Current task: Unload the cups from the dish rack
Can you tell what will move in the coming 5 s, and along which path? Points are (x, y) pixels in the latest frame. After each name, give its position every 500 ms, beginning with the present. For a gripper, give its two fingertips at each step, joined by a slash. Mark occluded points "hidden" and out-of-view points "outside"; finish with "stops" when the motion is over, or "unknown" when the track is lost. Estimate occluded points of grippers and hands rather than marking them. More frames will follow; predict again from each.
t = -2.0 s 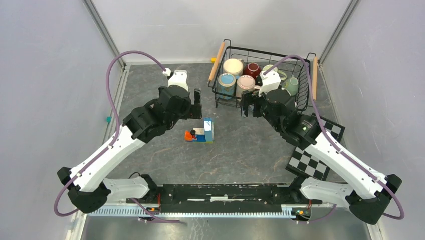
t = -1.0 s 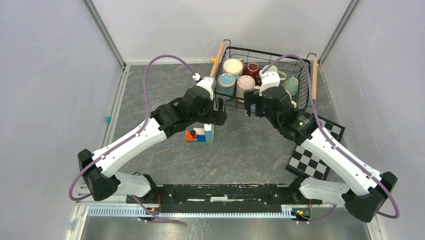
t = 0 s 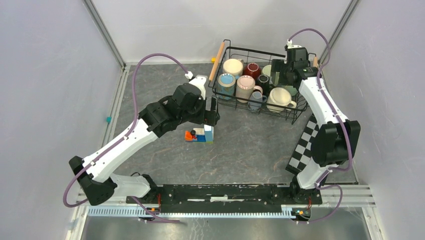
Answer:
small grey-blue mug: (256, 101) (256, 101) (256, 101) (256, 101) (256, 101) (256, 101) (256, 101) (256, 101) (256, 96) (246, 81) (242, 78)
robot's left gripper: (199, 113)/(219, 117) (197, 112)/(216, 117) (196, 112)/(215, 116) (194, 112)/(214, 116) (193, 113)/(213, 117) (192, 114)/(212, 118) (192, 114)/(211, 118) (197, 109)/(215, 108) (212, 97)/(226, 91) (222, 87)/(233, 80) (226, 82)/(233, 76)
robot's right gripper: (273, 81)/(292, 81) (262, 93)/(280, 91) (250, 97)/(265, 93) (249, 97)/(264, 95) (250, 97)/(264, 96) (249, 97)/(264, 98) (249, 98)/(261, 99) (251, 96)/(262, 97) (252, 91)/(263, 91) (244, 71)/(256, 72) (243, 71)/(252, 74)

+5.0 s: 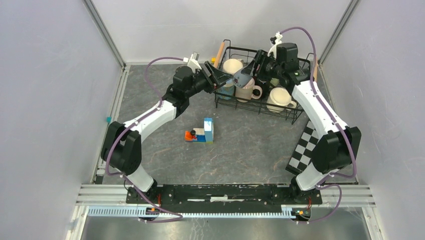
small grey-blue mug: (242, 78) (237, 77) (233, 78) (231, 80) (206, 85) (172, 108) (160, 113) stops
robot's left gripper: (226, 82)/(233, 76) (229, 80)/(234, 74) (233, 78)/(233, 76) (232, 78)/(232, 77) (207, 84)/(207, 84) (175, 110)/(176, 109) (169, 115)/(170, 115) (168, 113)/(169, 113) (166, 114)/(173, 112) (160, 98)/(178, 93) (177, 89)/(196, 88)
robot's right gripper: (243, 71)/(252, 74) (239, 72)/(245, 76) (236, 72)/(239, 77) (237, 73)/(242, 79) (248, 81)/(261, 84) (248, 91)/(265, 91) (243, 95)/(260, 93) (241, 94)/(258, 92) (241, 94)/(257, 91) (241, 88)/(258, 86) (245, 83)/(263, 80)

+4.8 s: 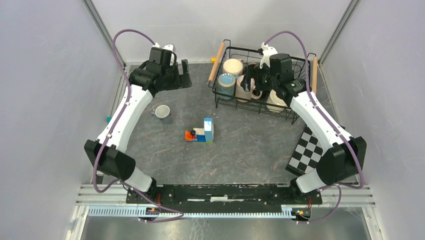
large pink mug: (246, 88) (246, 88) (246, 88) (246, 88) (246, 88) (245, 88) (245, 88) (245, 88) (246, 87) (247, 82) (249, 69)
robot's left gripper: (171, 86)/(190, 83) (180, 98)/(199, 99) (181, 104)/(200, 106) (181, 104)/(200, 106) (181, 105)/(199, 107) (181, 106)/(200, 107) (182, 106)/(201, 107) (184, 107)/(203, 107) (189, 106)/(206, 102) (192, 102)/(208, 97) (199, 98)/(214, 93)
robot's right gripper: (242, 84)/(260, 80) (249, 87)/(265, 84) (247, 89)/(263, 86) (245, 92)/(260, 89) (247, 95)/(257, 92) (244, 94)/(253, 89) (247, 95)/(253, 92) (248, 95)/(252, 93) (249, 94)/(253, 92) (252, 88)/(256, 87) (254, 76)/(259, 75)

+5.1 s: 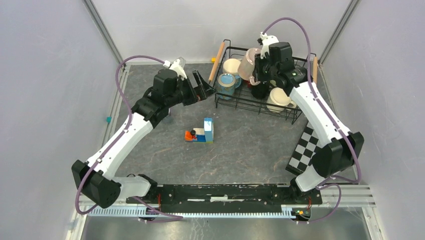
large pink mug: (249, 65) (236, 62) (229, 63) (226, 65) (225, 69) (226, 70) (225, 75) (203, 80) (184, 86) (181, 95) (184, 104)
robot's left gripper: (201, 96)/(216, 91) (206, 79)/(215, 71) (209, 74)/(214, 65) (214, 69)/(215, 61) (221, 67)/(220, 62) (223, 66)/(222, 65) (222, 69)/(222, 68) (201, 76)/(201, 75) (184, 80)/(185, 80) (191, 92)/(192, 92) (192, 101)/(193, 101)
robot's right gripper: (254, 73)/(258, 72) (241, 72)/(245, 71) (234, 73)/(236, 73) (232, 76)/(233, 76) (231, 79)/(231, 79) (230, 81)/(231, 80) (232, 83)/(239, 80) (243, 88)/(257, 84) (246, 90)/(262, 85) stops

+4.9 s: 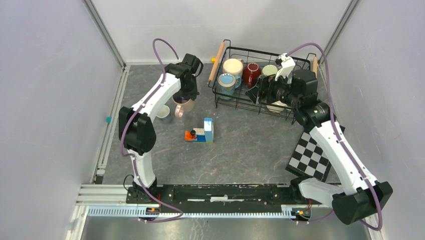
robot's left gripper: (192, 100)/(193, 100) (193, 109)/(194, 109) (192, 109)/(193, 109) (188, 108)/(189, 108) (181, 107)/(195, 105) (178, 94)/(196, 92) (190, 91)/(209, 91) (196, 101)/(215, 103) (197, 104)/(215, 107) stops
robot's right gripper: (246, 92)/(263, 87) (245, 94)/(262, 88) (244, 94)/(261, 88) (243, 94)/(258, 89) (241, 95)/(257, 90) (242, 90)/(259, 85) (246, 82)/(264, 78) (259, 85)/(278, 82) (262, 79)/(280, 77) (256, 76)/(272, 72) (254, 80)/(271, 78)

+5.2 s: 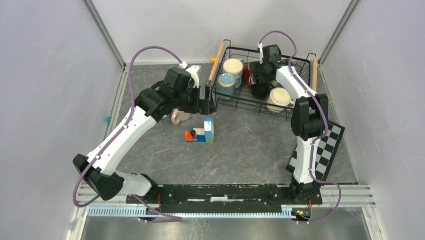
black mug: (261, 88) (260, 88) (259, 88) (259, 85) (260, 80) (252, 76) (233, 73) (227, 75) (225, 75) stops
robot's left gripper: (197, 107)/(216, 110) (198, 107)/(216, 110) (199, 106)/(217, 109) (202, 106)/(220, 107) (209, 100)/(226, 99) (214, 88)/(228, 85) (206, 81)/(217, 76) (213, 81)/(220, 75) (218, 77)/(220, 73) (221, 76)/(222, 74) (222, 75)/(222, 75)
robot's right gripper: (254, 82)/(271, 80) (252, 85)/(269, 82) (252, 85)/(267, 82) (253, 82)/(268, 79) (257, 74)/(273, 72) (250, 68)/(266, 68) (233, 67)/(243, 70) (227, 67)/(234, 70) (225, 68)/(229, 72) (222, 68)/(225, 72) (222, 69)/(225, 73)

